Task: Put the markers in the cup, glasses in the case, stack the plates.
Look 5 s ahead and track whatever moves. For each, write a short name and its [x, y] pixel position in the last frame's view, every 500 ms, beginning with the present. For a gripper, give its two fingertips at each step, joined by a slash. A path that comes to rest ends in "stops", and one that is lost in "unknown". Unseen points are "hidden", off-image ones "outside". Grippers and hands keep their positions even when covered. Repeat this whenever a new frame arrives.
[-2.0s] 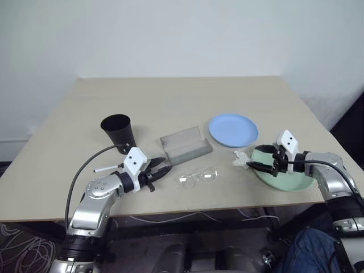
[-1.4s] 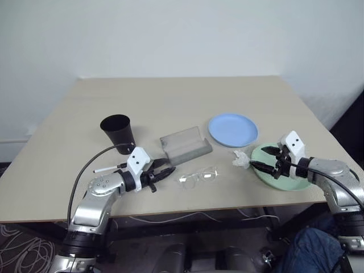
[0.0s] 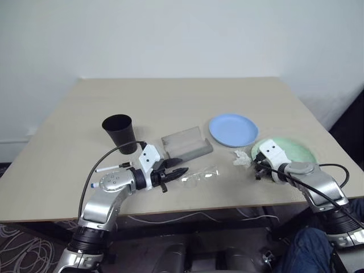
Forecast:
green plate: [284, 159] [285, 135] [262, 108] [230, 121] [226, 123] stops
crumpled white tissue: [242, 159] [240, 155] [235, 152] [237, 154] [237, 154] [236, 153] [236, 151] [233, 123] [228, 127] [226, 128] [225, 128]
black-capped marker: [114, 167] [113, 166] [107, 168] stops
left gripper: [183, 160]/[189, 169] [184, 158]/[190, 167] [185, 156]/[191, 165] [184, 156]/[190, 165] [183, 156]/[189, 165] [185, 152]/[191, 161] [185, 153]/[191, 162] [184, 154]/[189, 162] [184, 156]/[188, 165] [185, 159]/[186, 169] [189, 163]/[190, 172]
right gripper: [258, 158]/[254, 163] [260, 137]/[257, 142] [248, 118]/[245, 123] [226, 120]/[221, 130] [237, 129]/[229, 143] [239, 147]/[230, 159] [235, 147]/[233, 151] [231, 123]/[229, 126] [227, 131]/[223, 139] [221, 142]/[216, 153] [217, 148]/[212, 161]

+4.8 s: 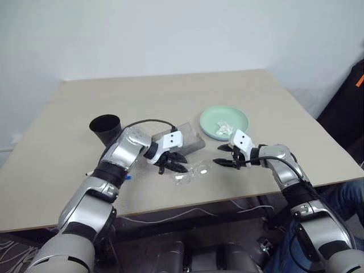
clear eyeglasses: [194, 173] [194, 172] [193, 172] [195, 171] [195, 154] [186, 135] [182, 136] [185, 144] [187, 147] [187, 146] [187, 150]
grey glasses case: [180, 142] [180, 142] [180, 142] [180, 142] [180, 142] [180, 142] [180, 141] [183, 143] [185, 144] [185, 145] [187, 147]
left gripper: [188, 162]/[188, 171] [191, 164]/[192, 172] [194, 166]/[196, 174] [196, 165]/[197, 170] [195, 149]/[196, 152] [186, 134]/[187, 136] [184, 137]/[185, 140] [187, 147]/[188, 149] [186, 149]/[187, 151] [186, 148]/[188, 150] [188, 153]/[189, 155]

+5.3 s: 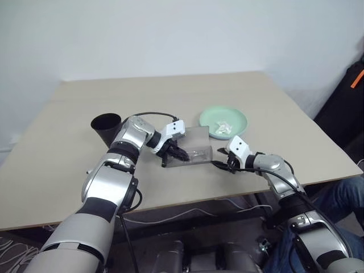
clear eyeglasses: [188, 155] [187, 150] [186, 143] [187, 143] [187, 145] [187, 150] [187, 150] [187, 150] [188, 150] [193, 153] [194, 153]
left gripper: [188, 157]/[189, 160] [187, 149]/[189, 154] [187, 136]/[192, 148] [186, 128]/[191, 138] [182, 125]/[186, 135] [182, 129]/[186, 139] [176, 127]/[179, 133] [173, 130]/[175, 133] [177, 137]/[179, 139] [183, 138]/[185, 140] [181, 132]/[182, 134]

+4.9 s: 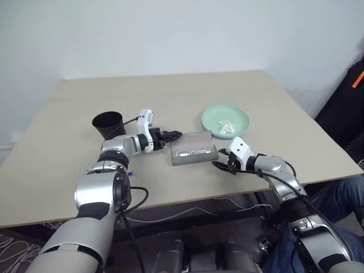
blue-capped marker: [109, 179] [109, 179] [109, 179] [108, 180] [107, 181] [110, 176] [106, 178] [105, 179] [105, 179] [117, 170] [122, 115]
left gripper: [181, 133]/[183, 134] [180, 131]/[181, 133] [189, 148]/[191, 150] [178, 146]/[181, 154] [167, 144]/[171, 158] [134, 152]/[137, 167] [116, 162]/[119, 177] [109, 169]/[111, 184] [109, 176]/[110, 180] [120, 167]/[121, 170] [124, 112]/[126, 116]
right gripper: [218, 151]/[212, 163] [218, 150]/[211, 162] [218, 149]/[211, 161] [218, 149]/[212, 160] [219, 148]/[212, 160] [217, 146]/[210, 158] [217, 147]/[210, 158] [216, 147]/[210, 158] [216, 147]/[210, 159] [209, 149]/[205, 162] [208, 150]/[204, 162]

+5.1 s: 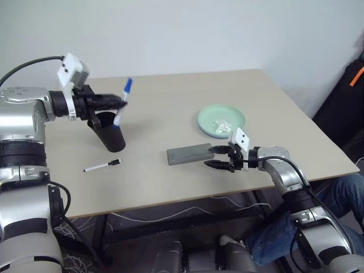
blue-capped marker: [122, 103] [110, 96] [105, 108] [113, 133] stops
black-capped marker: [104, 165] [104, 165] [104, 165] [104, 165] [104, 165] [104, 165] [104, 165] [104, 165] [104, 165] [105, 170] [112, 167]
left gripper: [125, 100]/[127, 104] [110, 91]/[114, 94] [100, 95]/[108, 98] [99, 91]/[117, 98] [110, 93]/[122, 106] [116, 143]/[122, 162] [109, 152]/[114, 171] [107, 160]/[112, 178] [111, 162]/[115, 178] [112, 167]/[114, 170] [119, 162]/[120, 166]
right gripper: [208, 150]/[204, 162] [206, 146]/[202, 159] [205, 144]/[200, 157] stops

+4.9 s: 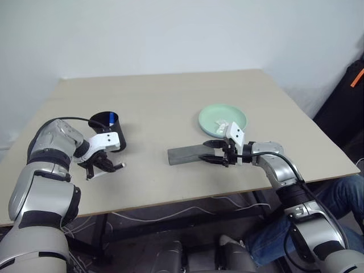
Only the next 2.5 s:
black-capped marker: [106, 172] [134, 148] [110, 114] [101, 109] [106, 121] [111, 134]
left gripper: [114, 167]/[115, 171] [139, 143]/[141, 146] [111, 105]/[115, 107] [98, 92]/[105, 95] [99, 92]/[112, 97] [100, 92]/[119, 98]

